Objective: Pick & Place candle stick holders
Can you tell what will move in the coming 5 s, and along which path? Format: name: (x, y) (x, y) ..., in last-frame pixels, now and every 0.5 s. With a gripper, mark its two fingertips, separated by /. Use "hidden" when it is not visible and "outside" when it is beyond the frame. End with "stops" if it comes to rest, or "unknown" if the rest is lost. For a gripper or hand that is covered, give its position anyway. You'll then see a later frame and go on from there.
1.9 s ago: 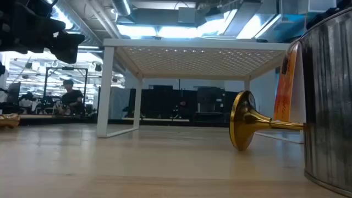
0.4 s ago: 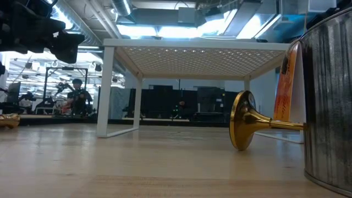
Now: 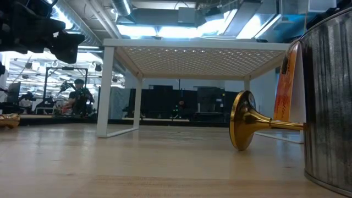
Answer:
robot's left gripper: (83, 39)/(65, 28) (83, 39)/(65, 28) (84, 37)/(67, 27) outside outside outside outside outside outside outside outside

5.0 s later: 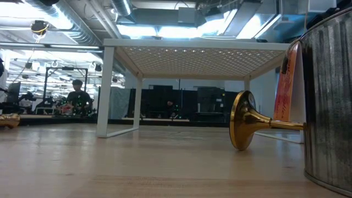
robot's right gripper: (282, 40)/(272, 50) (282, 40)/(272, 50) (282, 40)/(272, 50) outside/(280, 10) outside outside outside outside outside outside outside

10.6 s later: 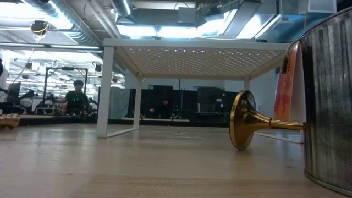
robot's right gripper: outside outside outside outside outside outside outside outside outside outside outside/(301, 23)

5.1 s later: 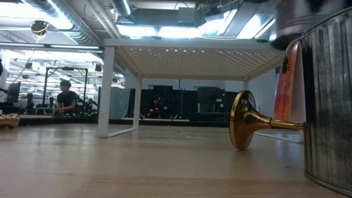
small patterned metal can: (304, 19) (248, 15) (226, 20) (216, 23) (211, 24) (208, 24) (207, 24) (204, 25) (204, 25) (203, 25) (198, 24)
robot's right gripper: (310, 8)/(281, 29) outside/(231, 11) (222, 20)/(215, 33) (213, 31)/(206, 41) (206, 27)/(199, 37) (205, 27)/(197, 37) (205, 26)/(197, 37) (196, 28)/(191, 35) (198, 24)/(191, 35) (199, 21)/(191, 34) (190, 19)/(184, 31)

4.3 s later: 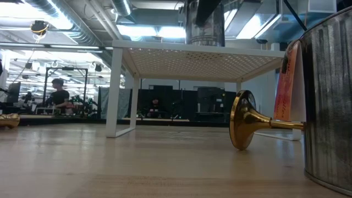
small patterned metal can: (205, 25) (200, 24) (194, 24) (194, 24) (193, 24) (193, 24) (192, 24) (192, 24) (192, 24) (193, 25) (196, 27)
robot's right gripper: (199, 22)/(191, 35) (193, 20)/(186, 32) (183, 17)/(179, 29) outside/(162, 5) outside outside outside outside outside outside/(196, 1) (205, 9)/(202, 10)

